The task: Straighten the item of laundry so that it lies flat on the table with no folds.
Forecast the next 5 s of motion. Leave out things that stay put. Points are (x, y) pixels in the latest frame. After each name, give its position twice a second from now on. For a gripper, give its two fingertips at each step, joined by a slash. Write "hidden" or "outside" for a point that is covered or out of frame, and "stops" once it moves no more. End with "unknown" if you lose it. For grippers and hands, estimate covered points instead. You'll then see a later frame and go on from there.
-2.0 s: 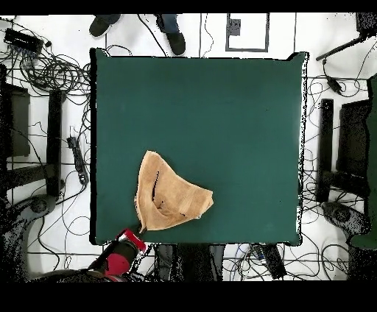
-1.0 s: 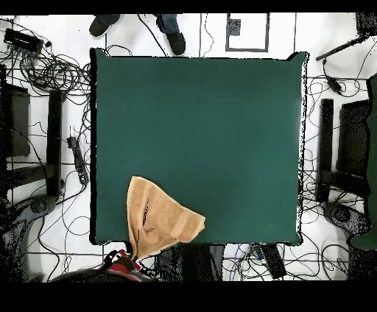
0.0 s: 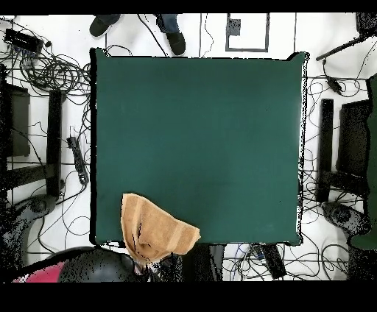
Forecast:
tan towel: (155, 230) (155, 230) (156, 229) (155, 228) (155, 227) (155, 227) (155, 227) (155, 227) (155, 226) (158, 222) (160, 219)
gripper: (133, 265)/(133, 265) (137, 262)/(137, 262) (138, 260)/(138, 260) (140, 252)/(140, 252) (142, 249)/(142, 249) (140, 247)/(145, 251) (140, 246)/(148, 252) (140, 246)/(148, 253) (137, 246)/(146, 253) (140, 244)/(148, 251) (142, 236)/(150, 243)

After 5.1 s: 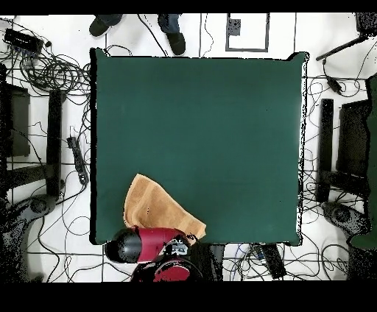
gripper: (142, 235)/(150, 242) (143, 229)/(151, 236) (142, 225)/(151, 232) (139, 219)/(148, 227) (135, 217)/(144, 224) (144, 213)/(152, 220) (151, 208)/(159, 216) (151, 208)/(159, 216) (152, 208)/(160, 214) stops

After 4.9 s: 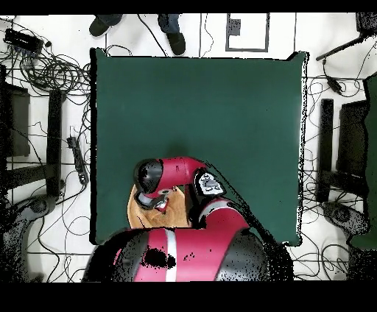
tan towel: (164, 211) (164, 211) (164, 211) (168, 210) (171, 209) stops
gripper: (152, 207)/(161, 212) (152, 207)/(161, 212) (152, 207)/(161, 212) (158, 205)/(168, 209) (167, 200)/(178, 205) (173, 196)/(184, 200) stops

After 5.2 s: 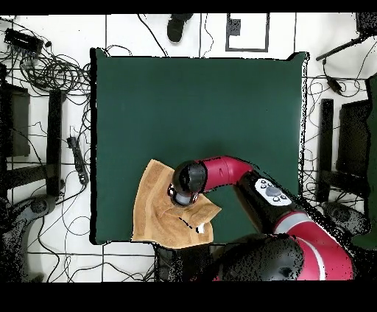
gripper: (174, 197)/(185, 201) (174, 197)/(185, 201) (175, 197)/(185, 200) (175, 199)/(186, 201) (181, 197)/(191, 198) (205, 180)/(216, 180) (220, 172)/(231, 173) (220, 179)/(231, 179) (222, 205)/(233, 206) (226, 217)/(237, 218) (223, 214)/(234, 216)

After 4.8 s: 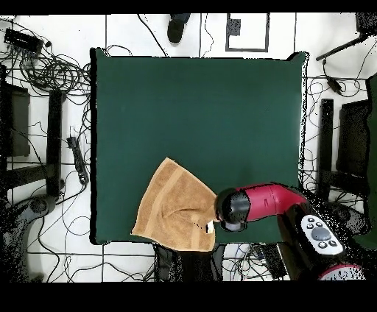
gripper: (225, 216)/(236, 217) (220, 215)/(231, 216) (218, 215)/(229, 216) (222, 215)/(222, 215) (222, 215)/(222, 215) (220, 215)/(230, 216) (220, 215)/(230, 217) (221, 216)/(224, 216) stops

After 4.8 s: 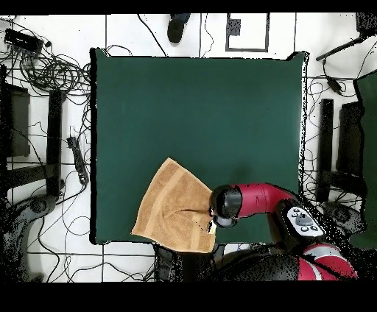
tan towel: (178, 211) (178, 211) (178, 211) (178, 211) (178, 211) (178, 211) (178, 211) (179, 211) (181, 209) (187, 205) (188, 204)
gripper: (223, 216)/(223, 216) (223, 216)/(223, 216) (223, 215)/(223, 215) (223, 215)/(223, 215) (223, 215)/(223, 215) (223, 215)/(223, 215) (223, 215)/(223, 215) (224, 214)/(224, 214) (228, 205)/(229, 205) (235, 188)/(235, 188) (234, 186)/(235, 186)

